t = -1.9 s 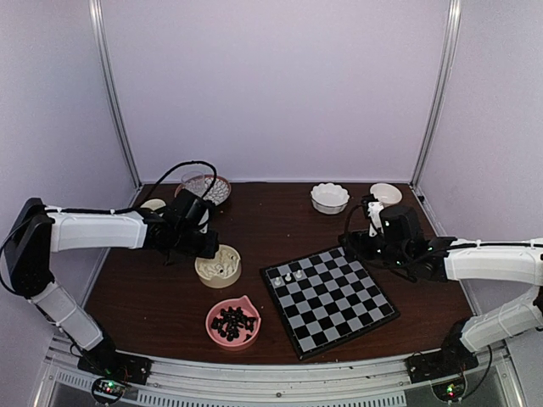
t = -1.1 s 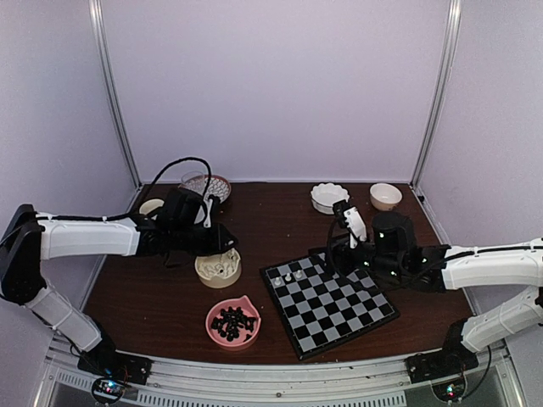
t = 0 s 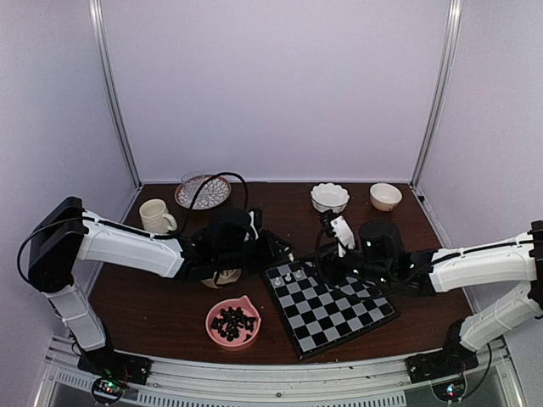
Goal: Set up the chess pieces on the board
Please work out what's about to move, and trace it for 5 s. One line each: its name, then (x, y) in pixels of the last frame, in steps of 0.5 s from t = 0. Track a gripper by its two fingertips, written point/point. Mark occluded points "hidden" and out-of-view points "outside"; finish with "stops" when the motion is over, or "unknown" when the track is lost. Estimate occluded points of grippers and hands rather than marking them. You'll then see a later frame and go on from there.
white chess bishop: (290, 255) (298, 257) (301, 256) (304, 252) (308, 246) (302, 246) (287, 261) (276, 276) (268, 289) stops
left gripper: (288, 254)/(292, 248) (296, 256)/(299, 251) (299, 256)/(303, 251) (295, 252)/(300, 245) (290, 247)/(295, 238) (268, 232)/(270, 228) (259, 280)/(255, 255) (262, 294)/(259, 266) (264, 303)/(264, 276) (265, 299)/(266, 284) (264, 294)/(266, 288)
right gripper: (310, 273)/(300, 258) (306, 269)/(300, 254) (304, 263)/(301, 255) (307, 257)/(306, 252) (310, 252)/(311, 247) (305, 252)/(306, 247) (288, 268)/(290, 262) (278, 282)/(279, 276) (270, 293)/(270, 287) stops

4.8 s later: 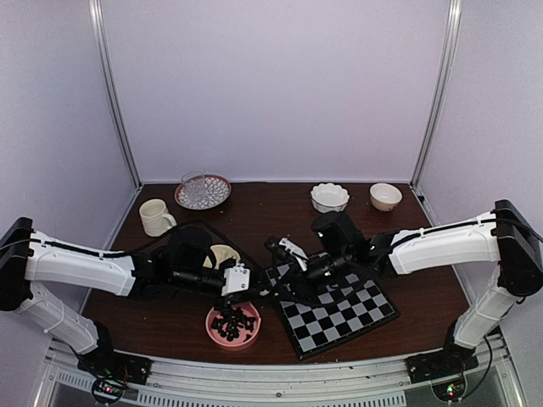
white chess bishop: (266, 293) (270, 286) (270, 277) (270, 276) (274, 276) (292, 256) (291, 244) (293, 251) (295, 256) (295, 260) (295, 263)
left gripper: (264, 296)/(266, 290) (266, 289)/(267, 283) (266, 279)/(267, 273) (266, 282)/(267, 270) (265, 290)/(263, 264) (255, 269)/(241, 257) (228, 257)/(237, 243) (216, 262)/(226, 243) stops
right gripper: (270, 296)/(269, 289) (277, 296)/(277, 279) (277, 285)/(273, 267) (274, 279)/(272, 272) (277, 279)/(276, 274) (294, 259)/(293, 253) (295, 245)/(292, 240) (296, 251)/(291, 248) (298, 255)/(294, 254) (298, 258)/(294, 257) (298, 261)/(294, 260)

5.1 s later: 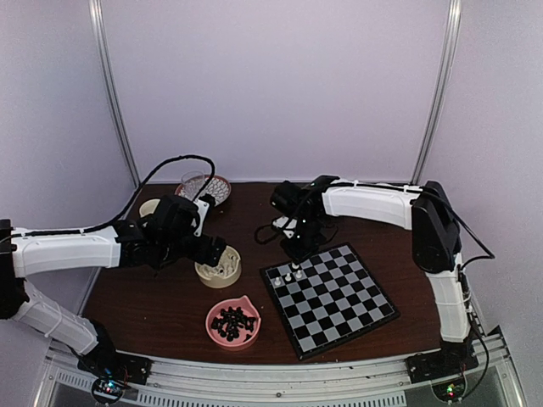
left gripper: (216, 265)/(225, 245) (216, 264)/(225, 244) (216, 263)/(225, 242) (211, 266)/(220, 244) (206, 269)/(215, 247) (206, 270)/(215, 248) (205, 272)/(214, 249) (202, 271)/(211, 248) (198, 269)/(207, 246) stops
right gripper: (298, 261)/(294, 260) (302, 256)/(295, 254) (309, 250)/(299, 245) (360, 247)/(353, 234) (409, 248)/(405, 229) (407, 248)/(402, 230) stops

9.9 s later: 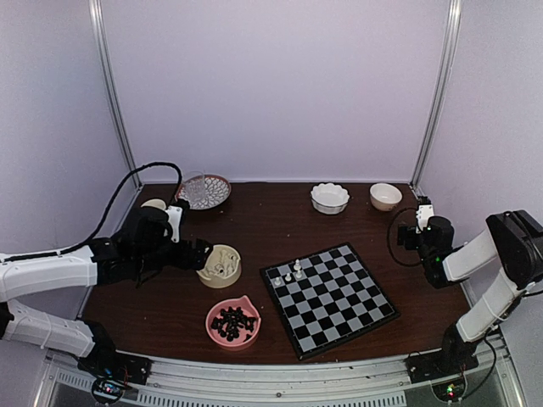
left gripper: (202, 269)/(212, 246) (205, 272)/(214, 251) (208, 276)/(216, 255) (212, 271)/(220, 254) (219, 264)/(226, 252) (223, 263)/(229, 254) (226, 263)/(231, 256) (217, 254)/(222, 248) (217, 253)/(224, 246) (221, 259)/(227, 251) (224, 262)/(229, 257)
right gripper: (405, 248)/(399, 231) (403, 218)/(401, 201) (402, 189)/(403, 172) (386, 203)/(387, 186) (377, 207)/(376, 188) (374, 210)/(372, 192) (373, 214)/(370, 196) (361, 222)/(356, 204) (345, 231)/(336, 211) (342, 233)/(331, 213) (342, 233)/(331, 212)

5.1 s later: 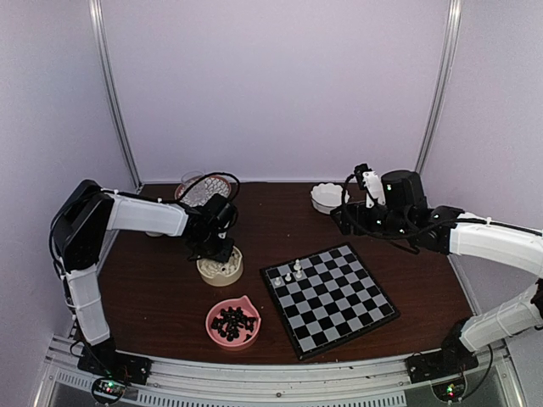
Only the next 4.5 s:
tall white chess piece: (227, 260) (220, 256) (229, 251) (253, 267) (271, 288) (273, 293) hidden hidden hidden (271, 272)
left gripper: (225, 262)/(229, 258) (216, 259)/(220, 254) (228, 258)/(231, 251) (254, 273)/(257, 266) (270, 291)/(273, 286) (273, 297)/(276, 291) (272, 298)/(277, 292) (265, 294)/(269, 285) (256, 289)/(257, 273) (246, 284)/(245, 262)
right gripper: (342, 233)/(331, 212) (341, 234)/(329, 213) (338, 253)/(319, 232) (319, 284)/(300, 259) (287, 300)/(281, 275) (276, 305)/(275, 288) (268, 305)/(270, 295) (269, 298)/(270, 292) (272, 288)/(273, 282) (276, 279)/(276, 272)

